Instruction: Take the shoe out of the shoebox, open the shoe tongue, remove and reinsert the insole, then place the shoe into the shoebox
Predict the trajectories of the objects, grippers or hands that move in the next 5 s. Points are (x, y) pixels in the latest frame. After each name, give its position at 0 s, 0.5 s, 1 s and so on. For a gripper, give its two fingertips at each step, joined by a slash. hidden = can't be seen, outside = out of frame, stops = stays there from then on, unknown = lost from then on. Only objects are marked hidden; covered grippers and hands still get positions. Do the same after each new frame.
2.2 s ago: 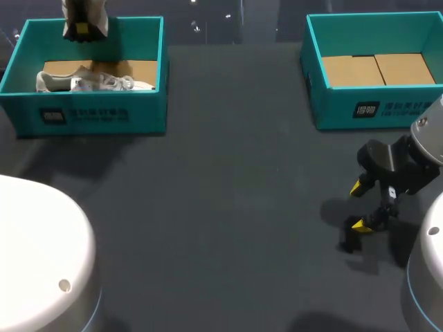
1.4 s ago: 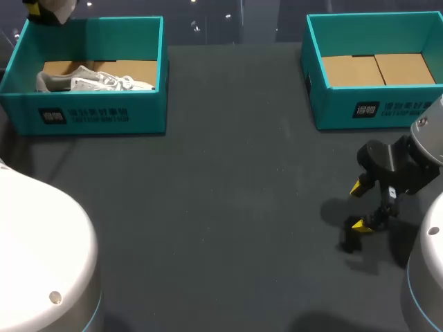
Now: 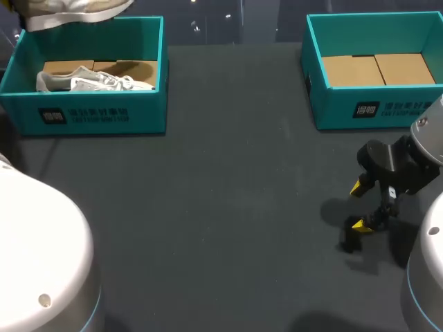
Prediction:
beige sneaker: (78, 5) (82, 19) (86, 36) (92, 41) (96, 47) (100, 53) (103, 58) stops
robot's left gripper: (18, 9)/(11, 9) (25, 23)/(19, 22) (32, 36)/(25, 35) (38, 40)/(32, 40) (48, 49)/(42, 49) (54, 55)/(48, 54) (56, 60)/(50, 59) (59, 62)/(47, 61) (69, 48)/(38, 49) (59, 35)/(27, 37) (51, 43)/(16, 44)

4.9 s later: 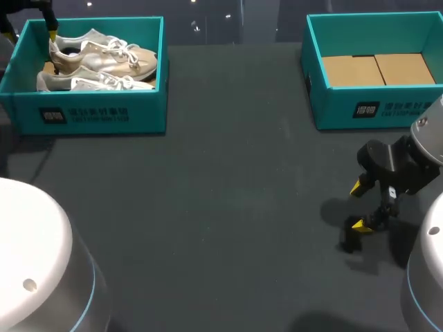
white sneaker with black logo: (96, 91) (96, 91) (96, 91) (96, 91) (96, 91) (96, 91) (94, 87) (90, 78) (86, 62) (88, 42) (115, 56)
robot's left gripper: (52, 41)/(17, 42) (46, 58)/(10, 60) (49, 71)/(20, 73) (53, 82)/(25, 82) (53, 92)/(32, 92) (51, 97)/(34, 96) (46, 99)/(39, 99) (41, 93)/(35, 94) (35, 74)/(30, 74) (34, 53)/(28, 53) (41, 37)/(35, 37)

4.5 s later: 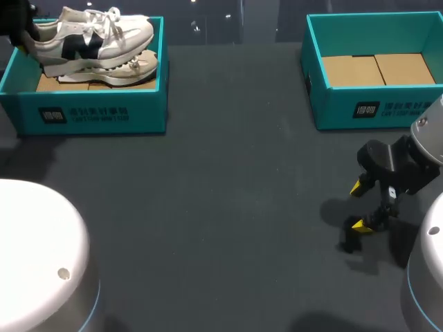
white sneaker with black logo: (88, 42) (115, 56) (143, 69) (169, 89) (192, 119) (219, 161) (242, 190) (251, 207) (253, 212) stops
robot's left gripper: (34, 53)/(28, 53) (41, 37)/(35, 37) (63, 53)/(56, 53) (103, 107)/(96, 106) (126, 133)/(119, 132) (143, 158)/(136, 157) (171, 185)/(165, 184) (184, 201)/(179, 200) (188, 207)/(182, 206) (200, 205)/(181, 204) (204, 189)/(163, 196)

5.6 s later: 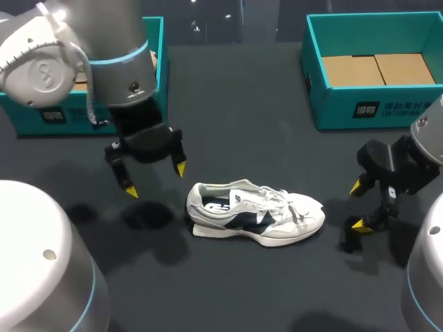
robot's left gripper: (176, 176)/(138, 195) (158, 164)/(132, 192) (143, 168)/(130, 198) (135, 179)/(125, 207) (136, 185)/(128, 214) (148, 188)/(141, 218) (150, 189)/(144, 219) (166, 192)/(162, 223) (175, 193)/(172, 225) (184, 196)/(183, 228) (192, 196)/(193, 229)

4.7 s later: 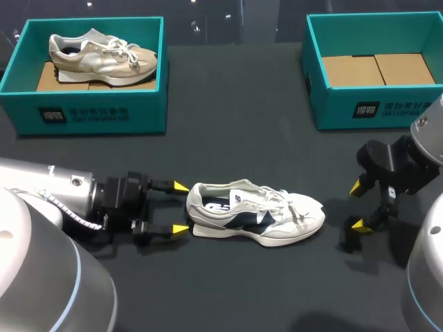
robot's left gripper: (187, 196)/(187, 229) (196, 196)/(196, 229) (203, 197)/(204, 229) (212, 198)/(214, 229) stops
robot's right gripper: (356, 230)/(354, 199) (356, 230)/(354, 199) (356, 230)/(354, 199) (356, 230)/(354, 199) (356, 230)/(354, 199) (356, 230)/(354, 199) (356, 229)/(354, 198) (322, 207)/(339, 183) (302, 199)/(330, 180) (262, 195)/(302, 184) (244, 190)/(286, 180)

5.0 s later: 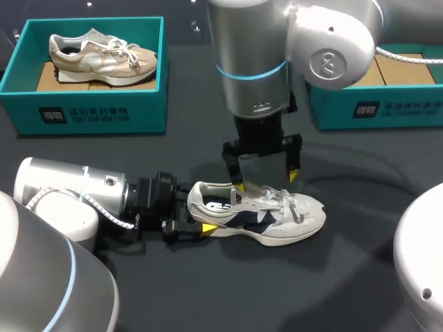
robot's right gripper: (244, 190)/(286, 180) (228, 193)/(267, 183) (228, 196)/(266, 184) (228, 202)/(264, 190) (230, 204)/(265, 193) (240, 205)/(275, 194) (245, 204)/(282, 195) (254, 202)/(270, 198) (262, 198)/(263, 197) (275, 196)/(277, 196) (297, 198)/(298, 198)

